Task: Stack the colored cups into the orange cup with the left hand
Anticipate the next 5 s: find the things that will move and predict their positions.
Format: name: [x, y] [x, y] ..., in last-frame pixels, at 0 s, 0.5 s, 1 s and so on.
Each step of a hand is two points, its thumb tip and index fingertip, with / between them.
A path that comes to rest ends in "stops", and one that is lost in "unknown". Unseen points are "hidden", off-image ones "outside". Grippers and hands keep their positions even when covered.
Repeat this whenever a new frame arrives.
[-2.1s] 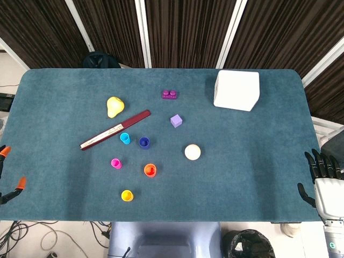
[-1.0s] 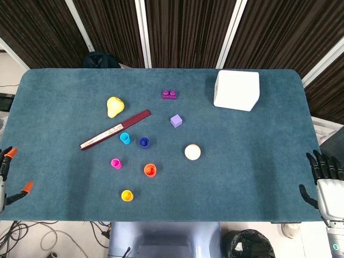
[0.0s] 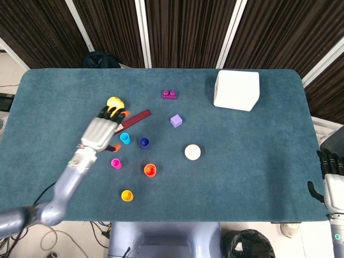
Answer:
dark blue cup: [144, 143] [144, 143] [144, 143] [144, 143] [146, 143] [150, 146] [151, 160] [151, 165] [151, 168] stops
left robot hand: [119, 146]/[128, 113] [136, 149]/[146, 123] [140, 152]/[151, 130] [143, 150]/[152, 134] [145, 150]/[154, 136] [148, 151]/[158, 137] [148, 165]/[159, 151] [148, 170]/[160, 157] [148, 172]/[159, 159] [147, 173]/[158, 160] [146, 174]/[161, 157]
right robot hand: [310, 182]/[318, 152] [312, 182]/[321, 151] [313, 181]/[323, 151] [314, 180]/[325, 150] [315, 180]/[326, 150] [315, 180]/[326, 150] [316, 180]/[327, 150] [316, 180]/[328, 150] [318, 180]/[330, 150] stops

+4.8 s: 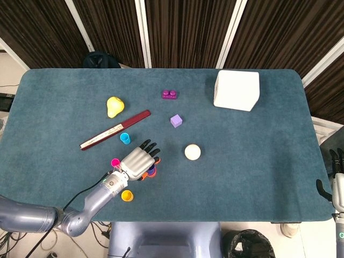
yellow cup: [127, 196] [127, 196] [127, 196] [127, 196] [127, 196] [127, 196] [127, 196] [127, 196] [127, 196] [128, 194] [136, 178]
left robot hand: [147, 174]/[159, 161] [144, 174]/[162, 153] [137, 174]/[155, 150] [122, 189]/[139, 169] [119, 202]/[138, 183] [119, 204]/[136, 187] [118, 203]/[135, 187] [119, 203]/[135, 187] [122, 201]/[135, 189] [124, 198]/[136, 187] [131, 182]/[142, 169]
right robot hand: [318, 180]/[331, 150] [320, 180]/[333, 149] [321, 180]/[334, 149] [320, 180]/[333, 150] [323, 180]/[337, 149] stops

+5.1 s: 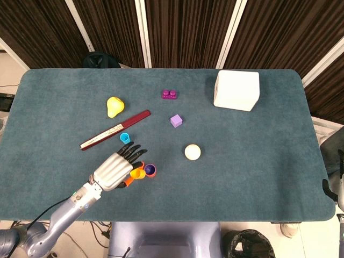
yellow cup: [138, 174] [150, 164] [150, 168] stops
left robot hand: [133, 178]/[143, 165] [145, 169]/[156, 156] [146, 172]/[157, 160] [144, 173]/[155, 160] [140, 171]/[157, 149] [137, 155]/[149, 133] [131, 143]/[139, 123] [127, 145]/[134, 126] [123, 145]/[130, 129] stops

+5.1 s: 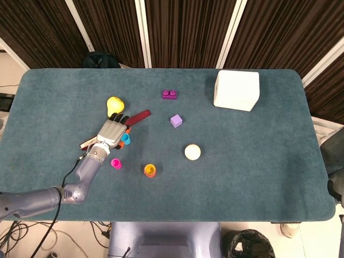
light blue cup: [125, 139] [132, 137] [148, 152] [152, 163] [151, 167] [151, 169] stops
left robot hand: [124, 142]/[129, 131] [130, 141]/[135, 128] [144, 156]/[153, 143] [148, 167]/[158, 155] [147, 171]/[157, 159] [145, 172]/[157, 160] [138, 170]/[152, 155] [127, 167]/[142, 147] [109, 170]/[121, 150] [108, 170]/[119, 153] [111, 169]/[121, 154]

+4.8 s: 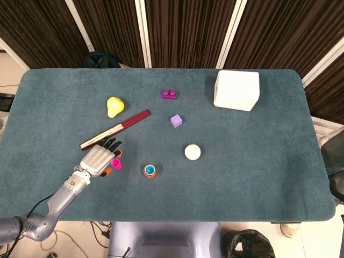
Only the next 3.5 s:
pink cup: [116, 163] [116, 163] [116, 163] [125, 161] [137, 160] [148, 163] [148, 166] [148, 168]
left robot hand: [111, 169]/[121, 154] [112, 169]/[121, 155] [112, 167]/[120, 156] [120, 164]/[129, 153] [132, 163]/[141, 152] [143, 165]/[153, 155] [144, 169]/[155, 158] [144, 171]/[154, 160]
right robot hand: [332, 180]/[343, 152] [333, 180]/[343, 152] [333, 180]/[343, 152] [334, 180]/[343, 152] [336, 180]/[343, 152] [338, 180]/[343, 152] stops

